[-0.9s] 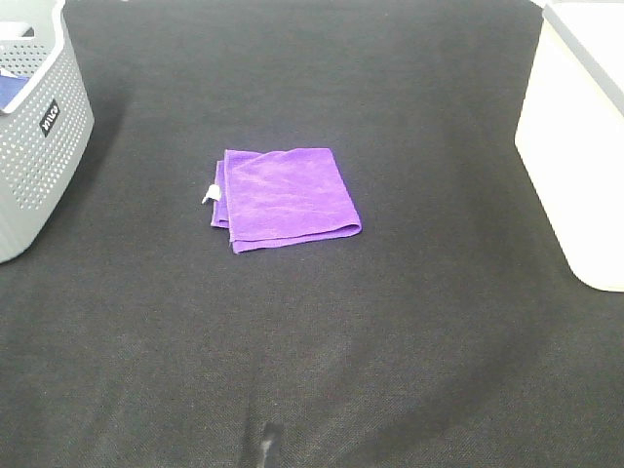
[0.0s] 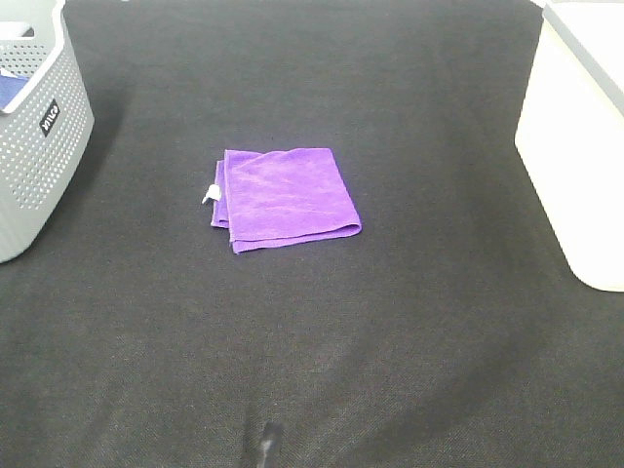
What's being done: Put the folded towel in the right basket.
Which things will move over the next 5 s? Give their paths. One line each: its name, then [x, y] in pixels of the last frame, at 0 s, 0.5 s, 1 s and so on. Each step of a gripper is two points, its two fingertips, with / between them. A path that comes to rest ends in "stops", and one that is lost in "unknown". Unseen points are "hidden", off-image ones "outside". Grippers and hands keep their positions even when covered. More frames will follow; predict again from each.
black robot gripper: outside outside outside outside outside outside outside outside [320, 107]/[383, 134] [324, 156]/[378, 180] [281, 173]/[336, 189]

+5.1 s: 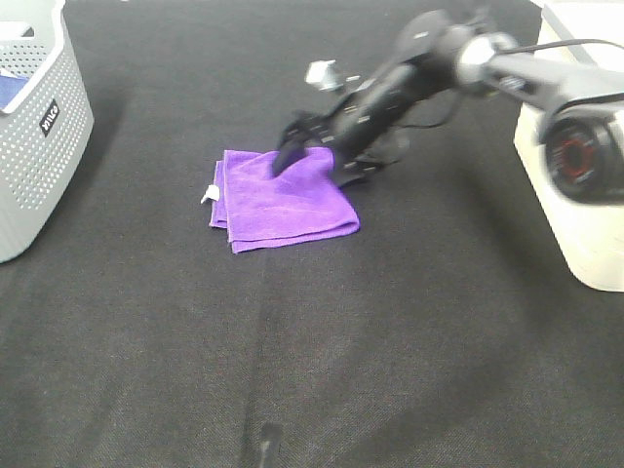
folded purple towel: [283, 199] [279, 202] [367, 18] hidden hidden hidden hidden hidden hidden hidden hidden
black robot gripper: [274, 175]/[329, 189] [288, 199]/[297, 197] outside outside outside outside outside outside outside outside outside

